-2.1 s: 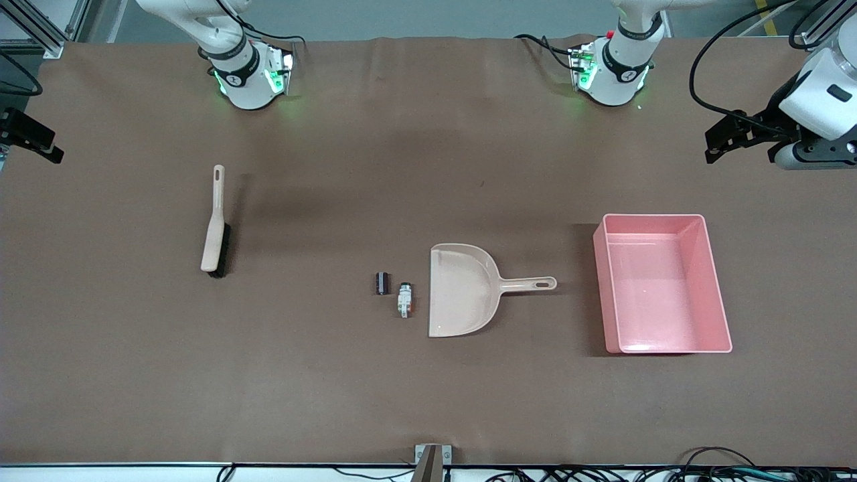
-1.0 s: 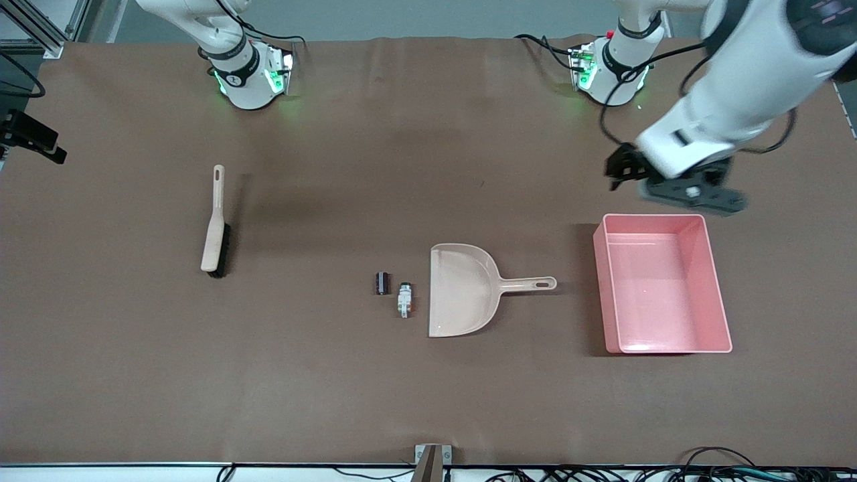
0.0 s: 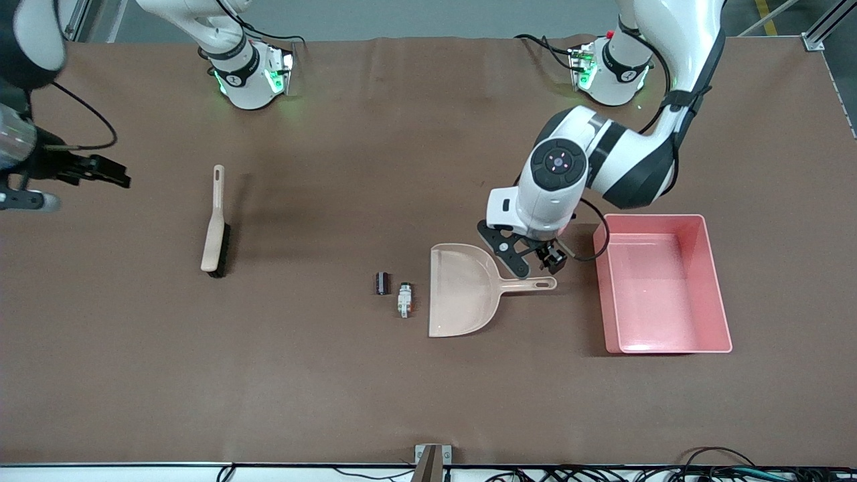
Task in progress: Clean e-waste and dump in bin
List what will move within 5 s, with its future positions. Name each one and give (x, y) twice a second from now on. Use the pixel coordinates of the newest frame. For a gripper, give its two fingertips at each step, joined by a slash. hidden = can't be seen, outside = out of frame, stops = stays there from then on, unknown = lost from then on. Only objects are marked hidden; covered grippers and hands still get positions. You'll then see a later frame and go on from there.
beige hand brush: (216, 225) (216, 225) (216, 225) (216, 225) (216, 225) (216, 225) (216, 225) (216, 225) (216, 225) (244, 229) (294, 229)
robot's left gripper: (516, 235)/(543, 265) (517, 257)/(532, 289) (513, 268)/(522, 299) (509, 272)/(514, 299) (503, 272)/(507, 296) (503, 275)/(506, 295) (504, 279)/(506, 293) (506, 281)/(507, 294) (505, 281)/(505, 293) (502, 279)/(503, 291) (498, 274)/(499, 287)
robot's right gripper: (79, 180)/(125, 182) (149, 180)/(188, 180) (188, 185)/(224, 181) (190, 197)/(225, 190) (188, 196)/(221, 191) (194, 196)/(226, 192) (206, 196)/(224, 194) (211, 196)/(220, 195) (211, 195)/(221, 195) (239, 198)/(248, 199) (292, 197)/(302, 199)

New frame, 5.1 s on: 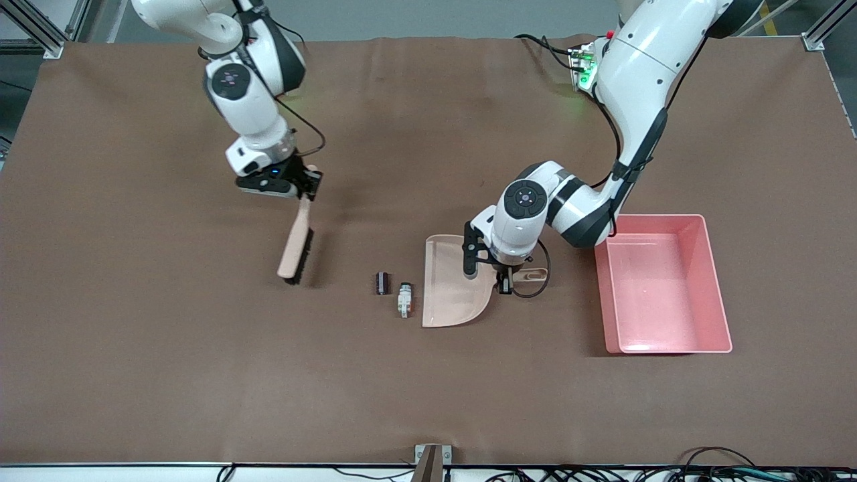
beige hand brush: (300, 229) (348, 244) (372, 259) (399, 261) (424, 258) (443, 255) (415, 265) (350, 261) (266, 244) (212, 231) (208, 226)
beige dustpan: (469, 280) (469, 280) (469, 280) (469, 280) (469, 280) (469, 280) (469, 281) (469, 285) (469, 291) (480, 304) (525, 322)
black cylindrical capacitor: (382, 283) (382, 283) (389, 283) (414, 287) (448, 293) (473, 298) (467, 296) (470, 301) (475, 309) (491, 322) (541, 338)
white and green electronic component: (404, 300) (404, 300) (405, 300) (414, 303) (433, 309) (449, 315) (450, 315) (450, 320) (449, 327) (463, 342) (515, 363)
robot's left gripper: (499, 274)/(499, 287) (498, 274)/(499, 286) (498, 274)/(499, 286) (498, 274)/(499, 286) (498, 274)/(499, 286) (498, 274)/(499, 286) (499, 275)/(499, 287) (501, 278)/(502, 290) (499, 285)/(500, 297) (505, 294)/(507, 307) (558, 312)/(564, 325)
robot's right gripper: (302, 197)/(311, 198) (357, 215)/(366, 216) (376, 226)/(385, 227) (399, 232)/(408, 233) (440, 226)/(449, 227) (448, 220)/(458, 221) (424, 228)/(434, 229) (352, 233)/(363, 235) (268, 206)/(279, 209) (207, 197)/(217, 198) (208, 197)/(217, 198)

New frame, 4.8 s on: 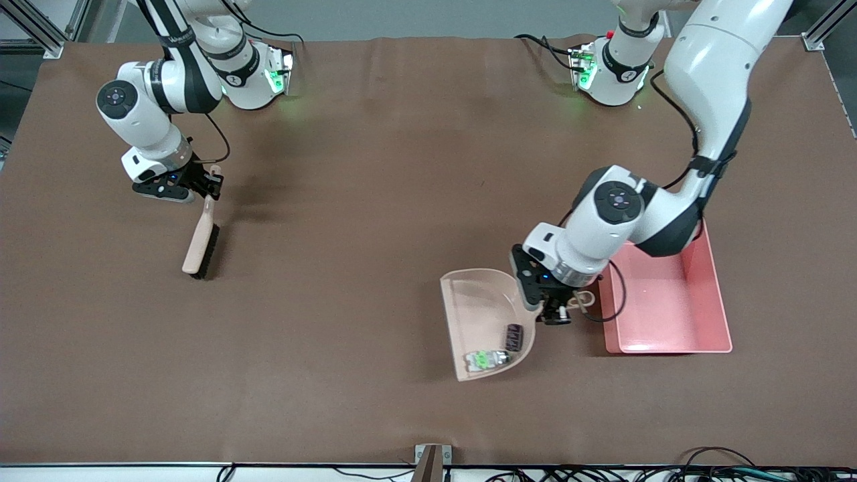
beige dustpan: (498, 320) (560, 325) (629, 324) (680, 302) (722, 281) (717, 271) (723, 279) (732, 283) (667, 292) (568, 288) (513, 280)
black cylindrical capacitor: (514, 337) (578, 339) (644, 338) (688, 318) (697, 289) (621, 280) (619, 274) (620, 273) hidden hidden (619, 274)
white and green electronic component: (487, 360) (553, 367) (620, 367) (665, 345) (700, 321) (689, 310) (669, 317) (630, 326) hidden (627, 327) (627, 327)
robot's left gripper: (533, 306)/(537, 319) (596, 312)/(604, 326) (667, 304)/(675, 319) (721, 287)/(727, 302) (764, 271)/(768, 286) (761, 266)/(763, 281) (766, 274)/(767, 289) (777, 278)/(777, 294) (713, 279)/(718, 295) (602, 273)/(606, 288) (540, 274)/(542, 287)
robot's right gripper: (207, 196)/(216, 197) (213, 202)/(222, 203) (198, 204)/(222, 208) (147, 191)/(185, 198) (33, 148)/(88, 159) (6, 135)/(63, 147) (14, 176)/(62, 188) (31, 188)/(83, 194) (36, 187)/(89, 191) stops

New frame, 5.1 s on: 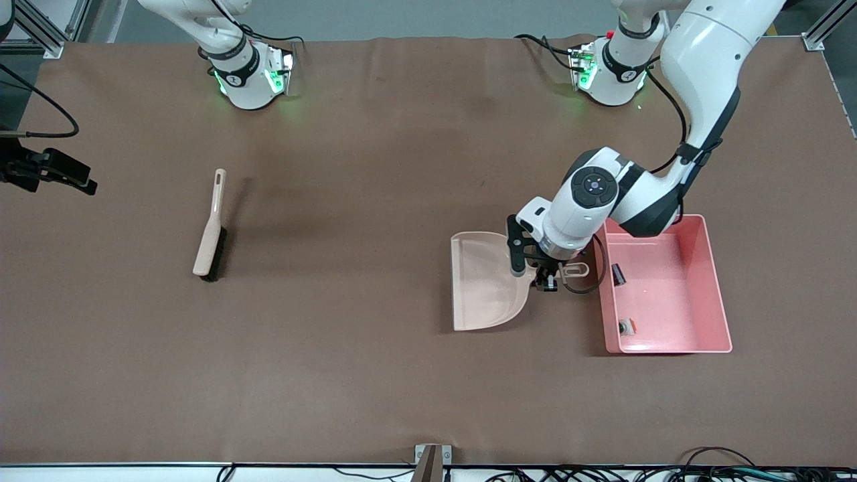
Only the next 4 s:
beige dustpan: (501, 278) (490, 274) (484, 281) stops
robot's left gripper: (534, 272)/(535, 285) (522, 268)/(523, 280) (517, 271)/(519, 284) (515, 262)/(522, 295) (540, 243)/(573, 273) (643, 211)/(696, 230) (723, 170)/(781, 177) (731, 169)/(784, 167) (723, 173)/(775, 170)

